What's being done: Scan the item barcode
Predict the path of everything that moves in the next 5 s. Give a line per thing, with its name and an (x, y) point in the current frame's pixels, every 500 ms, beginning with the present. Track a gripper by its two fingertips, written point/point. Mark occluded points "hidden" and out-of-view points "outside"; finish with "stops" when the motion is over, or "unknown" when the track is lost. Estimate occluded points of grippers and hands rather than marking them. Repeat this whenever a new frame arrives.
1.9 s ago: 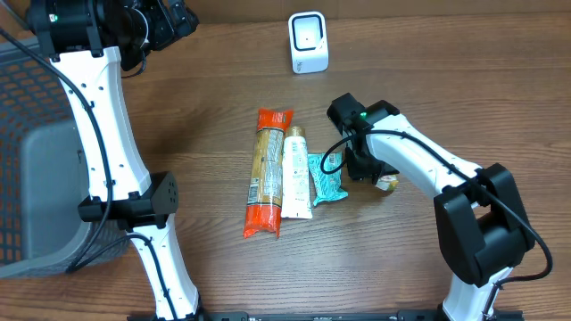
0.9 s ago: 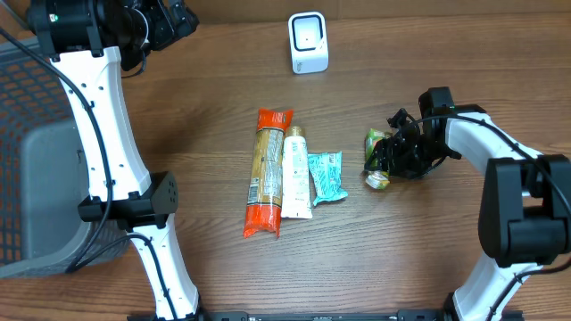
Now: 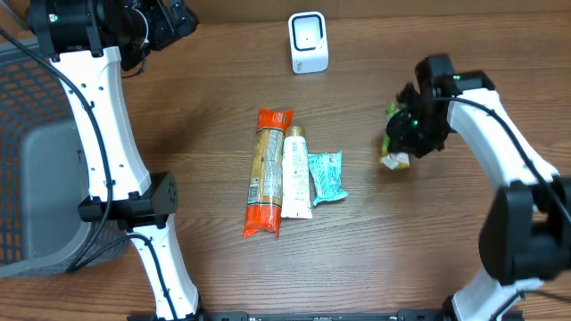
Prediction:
green snack packet: (395, 136) (360, 106) (366, 102) (382, 75) hidden (327, 14) (326, 16) (325, 17) (325, 17) hidden (445, 87)
right gripper: (387, 143)/(396, 144) (349, 120)/(357, 127) (353, 116)/(361, 122) (367, 74)/(374, 77) (336, 15)/(343, 14) (328, 12)/(334, 16) (323, 13)/(329, 18) (322, 16)/(327, 21) (322, 11)/(328, 14) (364, 26)/(372, 30) (434, 84)/(443, 93)

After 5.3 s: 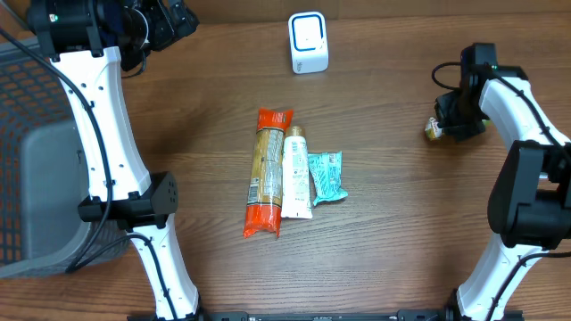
teal packet: (327, 177) (327, 177) (327, 177) (327, 177) (330, 171) (338, 157) (345, 143) (348, 137) stops
right gripper: (446, 119)/(455, 134) (426, 73)/(457, 100) (350, 129)/(375, 133) (330, 177)/(345, 180) (335, 173)/(346, 175) (348, 146)/(361, 147) (361, 118)/(376, 120) (334, 127)/(352, 129) (314, 150)/(332, 150) (345, 136)/(360, 136) (358, 114)/(375, 121)

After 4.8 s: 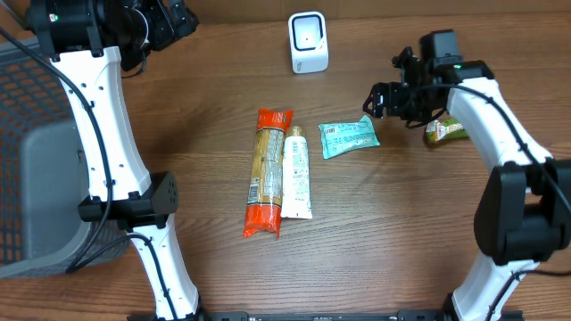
teal packet: (348, 137) (348, 137) (333, 141) (335, 129) (337, 116) (338, 88) (339, 36) (334, 9) (324, 16) (326, 16) (328, 11)
right gripper: (365, 108)/(378, 115) (349, 124)/(369, 130) (341, 135)/(351, 137) (343, 122)/(352, 127) (346, 109)/(354, 117) (345, 82)/(353, 90) (339, 32)/(346, 37) (330, 6)/(337, 11) (320, 13)/(328, 19) (321, 12)/(329, 18) (321, 9)/(329, 15)

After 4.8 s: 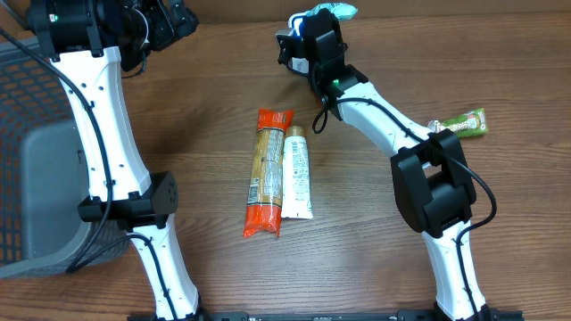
teal packet: (331, 12) (325, 8) (323, 22) (359, 62) (403, 107) (448, 153) (461, 169) (465, 174) stops
right gripper: (324, 10)/(332, 16) (317, 7)/(325, 12) (316, 18)/(324, 23) (352, 52)/(361, 59) (398, 93)/(407, 102) (444, 134)/(454, 145) (429, 116)/(445, 128) (364, 119)/(384, 127) (293, 165)/(313, 165) (291, 184)/(308, 181) (294, 184)/(308, 181)

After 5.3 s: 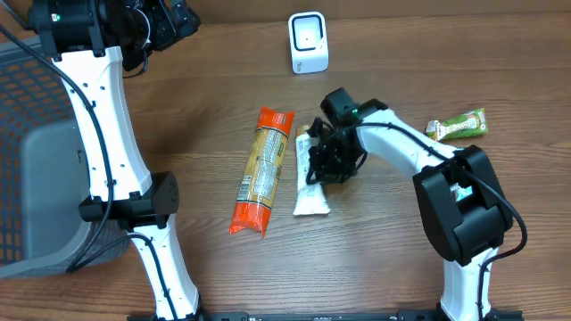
white tube with gold cap: (310, 170) (324, 157) (315, 159) (323, 161) (321, 134) (319, 107) (323, 78) (327, 50) (332, 21) (324, 41) (348, 49)
right gripper: (308, 181)/(319, 177) (322, 164)/(333, 164) (310, 169)/(325, 169) (319, 173)/(328, 171) (316, 148)/(326, 149) (314, 123)/(324, 128) (319, 88)/(327, 93) (324, 52)/(331, 59) (328, 17)/(335, 24) (322, 33)/(328, 41) (335, 46)/(343, 54)

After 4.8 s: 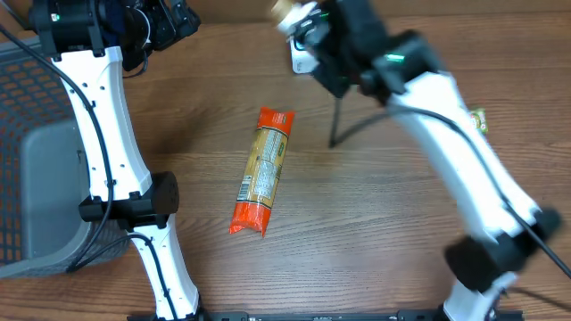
white tube with gold cap: (319, 27) (391, 83) (463, 139) (477, 149) stops
orange spaghetti pack: (262, 171) (262, 171) (262, 171) (262, 171) (262, 171) (262, 171) (297, 165) (311, 163) (319, 162) (320, 161) (314, 160)
right gripper: (308, 25)/(316, 32) (376, 78)/(385, 88) (444, 130)/(454, 143) (378, 134)/(390, 142) (278, 125)/(293, 127) (232, 166)/(252, 167) (262, 166)/(280, 163) (294, 158)/(312, 156) (323, 151)/(340, 151) (321, 154)/(338, 157) (318, 156)/(331, 160)

